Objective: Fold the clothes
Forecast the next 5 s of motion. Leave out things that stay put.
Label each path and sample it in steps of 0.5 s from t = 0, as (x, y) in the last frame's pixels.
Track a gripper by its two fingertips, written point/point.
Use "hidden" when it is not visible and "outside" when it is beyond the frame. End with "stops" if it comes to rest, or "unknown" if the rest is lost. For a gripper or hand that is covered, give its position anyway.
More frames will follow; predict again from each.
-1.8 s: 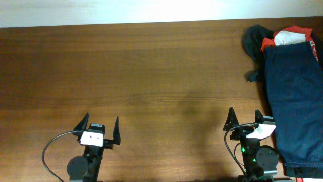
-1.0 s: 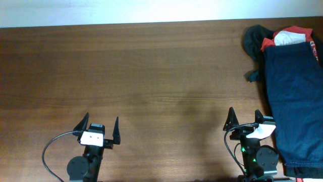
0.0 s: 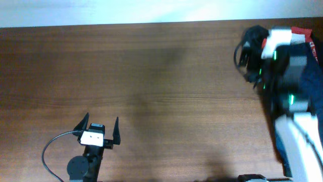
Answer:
navy blue shorts: (297, 104) (297, 104) (292, 104) (285, 104) (278, 104) (252, 104) (225, 104) (219, 104) (219, 103) (218, 102) (194, 113)
black garment: (290, 96) (290, 96) (289, 96) (286, 96) (284, 96) (268, 96) (255, 98) (253, 99) (252, 100) (251, 100) (245, 99)
robot's right gripper: (248, 43)/(280, 44) (258, 60)/(283, 60) (266, 68)/(280, 66) (283, 60)/(284, 60) (283, 62)/(283, 62) (206, 55)/(206, 55) (211, 52)/(238, 52) (190, 68)/(207, 66) (159, 79)/(172, 68) (169, 53)/(169, 52) (126, 52)/(126, 52)

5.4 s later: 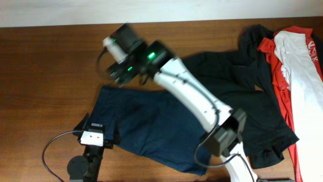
black garment: (240, 99) (240, 99) (240, 97) (251, 94) (270, 91) (270, 91) (282, 93) (291, 95) (292, 96) stops
robot's right gripper: (115, 73)/(134, 58) (232, 49)/(255, 50) (235, 74)/(235, 74) (313, 45)/(314, 45) outside (285, 98)/(306, 109) outside (294, 55)/(318, 70) (246, 72)/(269, 69) (257, 70)/(259, 70) (314, 60)/outside

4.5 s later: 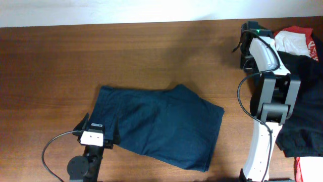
navy blue shorts: (161, 126) (161, 126) (161, 126) (161, 126) (161, 126) (161, 126) (161, 126) (161, 126) (161, 126) (161, 126) (164, 119)
robot's left gripper: (86, 113)/(115, 117) (86, 113)/(115, 117) (86, 113)/(115, 117) (86, 113)/(115, 117) (86, 113)/(115, 117) (86, 111)/(115, 115) (77, 87)/(109, 92) (80, 97)/(103, 91) (86, 102)/(104, 98) (96, 107)/(100, 106) (96, 107)/(101, 106)
robot's right gripper: (257, 70)/(259, 70) (314, 60)/outside (283, 58)/(309, 70) (279, 103)/(293, 106) (314, 90)/outside (205, 59)/(229, 61) (184, 61)/(209, 57) (186, 59)/(210, 56) (215, 64)/(243, 67) (214, 105)/(239, 111) (216, 114)/(218, 115)

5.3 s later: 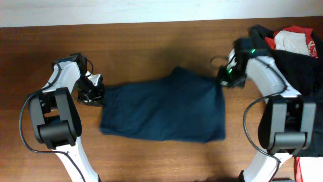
navy blue shorts: (168, 108) (185, 97) (185, 95) (172, 94) (161, 94) (163, 94) (165, 94) (167, 94) (164, 94) (145, 94) (129, 89)
robot's left gripper: (100, 104)/(104, 103) (106, 99)/(125, 93) (128, 96)/(138, 94) (109, 96)/(109, 96) (92, 76)/(116, 77) (91, 80)/(115, 78) (88, 81)/(112, 79) (87, 96)/(107, 89) (110, 101)/(116, 98) (86, 83)/(86, 83) (97, 71)/(97, 71)
robot's right gripper: (221, 82)/(222, 82) (229, 63)/(250, 73) (229, 65)/(250, 74) (228, 71)/(249, 81) (211, 85)/(215, 85) (213, 120)/(213, 120) (222, 95)/(230, 96) (210, 84)/(234, 89) (210, 83)/(233, 88) (209, 83)/(232, 88) (206, 84)/(229, 89)

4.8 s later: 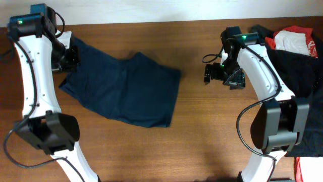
navy blue shorts: (123, 87) (137, 91) (141, 92) (141, 91) (145, 93) (153, 96) (160, 99) (155, 102) (150, 103) stops
robot's left gripper: (75, 68)/(75, 68) (134, 75)/(134, 75) (151, 84)/(158, 85) (118, 70)/(119, 70) (124, 70)/(124, 70) (120, 79)/(120, 79) (146, 85)/(146, 85) (145, 117)/(145, 117) (126, 118)/(126, 118) (127, 122)/(127, 122) (108, 91)/(126, 89)
robot's right gripper: (207, 84)/(230, 88) (205, 84)/(228, 89) (205, 84)/(228, 89) (194, 79)/(203, 82) (157, 96)/(157, 96) (183, 108)/(184, 108) (178, 59)/(181, 60) (165, 75)/(168, 75) (179, 61)/(179, 61) (159, 90)/(160, 89) (181, 43)/(204, 44)

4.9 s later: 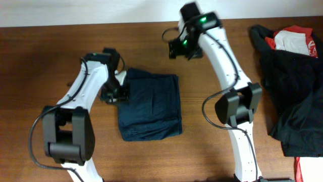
navy blue shorts: (150, 105) (150, 105) (132, 90) (81, 70) (54, 56) (56, 47) stops
robot's left gripper: (120, 106)/(128, 105) (106, 96)/(125, 90) (121, 97)/(121, 97) (30, 89)/(30, 89) (39, 77)/(39, 77) (44, 66)/(45, 59) (28, 77)/(42, 56) (38, 143)/(64, 120) (46, 152)/(73, 129) (80, 109)/(105, 105) (79, 117)/(105, 114)
robot's right gripper: (169, 57)/(188, 57) (216, 36)/(239, 41) stops

